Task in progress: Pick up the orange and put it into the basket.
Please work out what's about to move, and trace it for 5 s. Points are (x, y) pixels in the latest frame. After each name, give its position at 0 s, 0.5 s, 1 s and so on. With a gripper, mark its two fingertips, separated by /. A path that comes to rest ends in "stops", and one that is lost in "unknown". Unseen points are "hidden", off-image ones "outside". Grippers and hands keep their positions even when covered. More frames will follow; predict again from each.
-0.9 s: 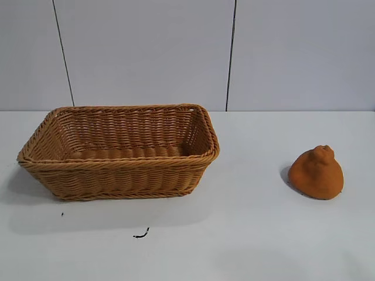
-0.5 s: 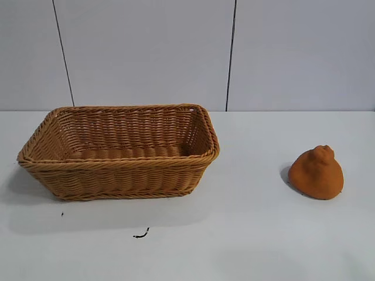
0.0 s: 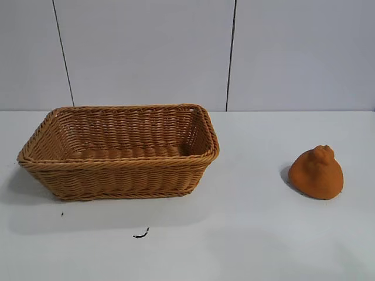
orange plush fruit: (316, 174) (316, 174) (316, 174) (316, 174) (316, 174) (319, 170) (289, 120) (257, 73) (168, 80) (148, 135) (152, 153)
black robot gripper: outside outside (320, 91)/(374, 100) (309, 133)/(371, 144) (297, 166)/(356, 178) (316, 170)/(339, 162) (286, 120)/(308, 111) (254, 73)/(275, 62) (166, 79)/(186, 70) (144, 136)/(163, 125) (133, 128)/(184, 125)

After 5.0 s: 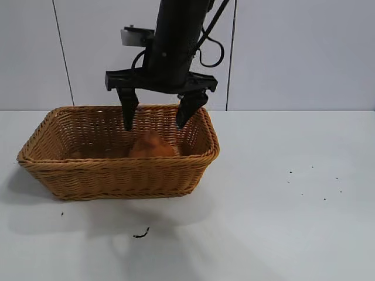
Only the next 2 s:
black robot gripper: (128, 131)/(179, 128) (198, 97)/(250, 94) (272, 79)/(325, 78) (324, 81)/(369, 83) outside

